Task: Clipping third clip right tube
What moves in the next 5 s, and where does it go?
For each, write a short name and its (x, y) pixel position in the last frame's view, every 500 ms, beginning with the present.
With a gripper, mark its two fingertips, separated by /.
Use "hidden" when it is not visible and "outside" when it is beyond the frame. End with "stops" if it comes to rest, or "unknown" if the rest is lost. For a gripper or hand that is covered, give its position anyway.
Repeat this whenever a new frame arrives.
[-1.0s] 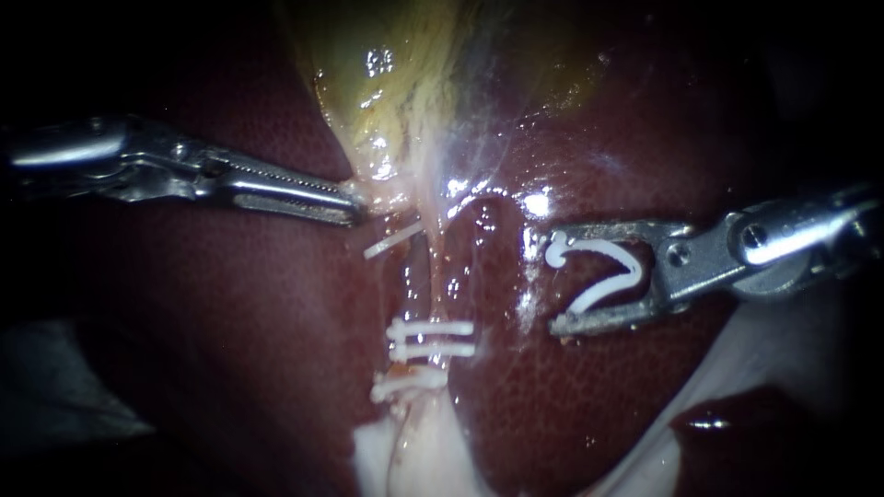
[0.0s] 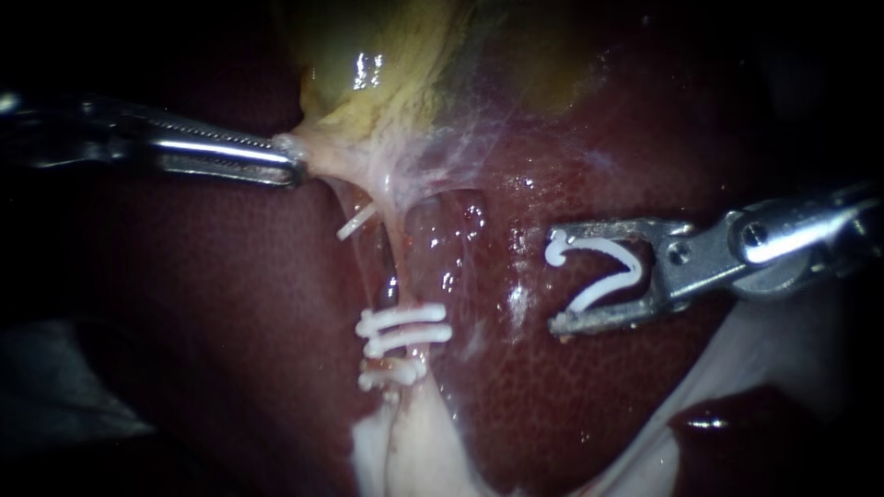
white surgical clip: (599, 277) (561, 267) (517, 266) (477, 256) (446, 254) (422, 256) (397, 257) (390, 261) (395, 265) (399, 266) (395, 260)
right gripper: (550, 233)/(554, 326) (513, 226)/(514, 317) (475, 227)/(474, 312) (439, 223)/(434, 299) (408, 223)/(404, 295) (381, 226)/(380, 296) (353, 229)/(356, 296) (344, 232)/(350, 298) (347, 235)/(355, 299) (349, 240)/(357, 297) (346, 250)/(349, 286)

